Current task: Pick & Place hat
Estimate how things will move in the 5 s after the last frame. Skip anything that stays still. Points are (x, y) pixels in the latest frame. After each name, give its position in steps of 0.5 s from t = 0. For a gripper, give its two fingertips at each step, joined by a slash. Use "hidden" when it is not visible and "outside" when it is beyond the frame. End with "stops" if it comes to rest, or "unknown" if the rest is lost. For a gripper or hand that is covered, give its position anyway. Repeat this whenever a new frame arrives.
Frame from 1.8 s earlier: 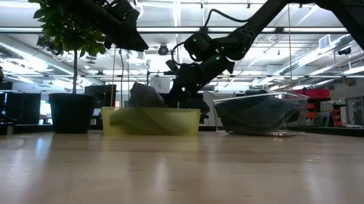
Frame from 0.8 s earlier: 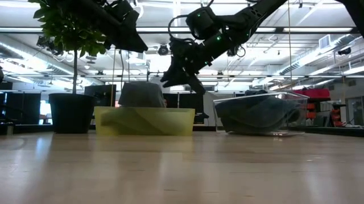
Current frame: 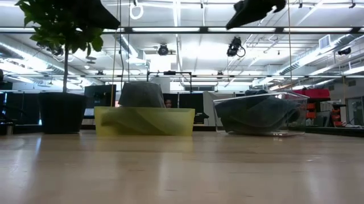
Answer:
robot's left gripper: (117, 31)/(119, 28) (115, 33)/(115, 29) (106, 46)/(105, 43) (102, 58)/(99, 56) (102, 62)/(99, 60) stops
robot's right gripper: (227, 29)/(226, 30) (254, 40)/(254, 40) (272, 33)/(271, 34) (281, 46)/(280, 46) (282, 49)/(281, 49) (278, 54)/(278, 54) (277, 61)/(277, 61) stops

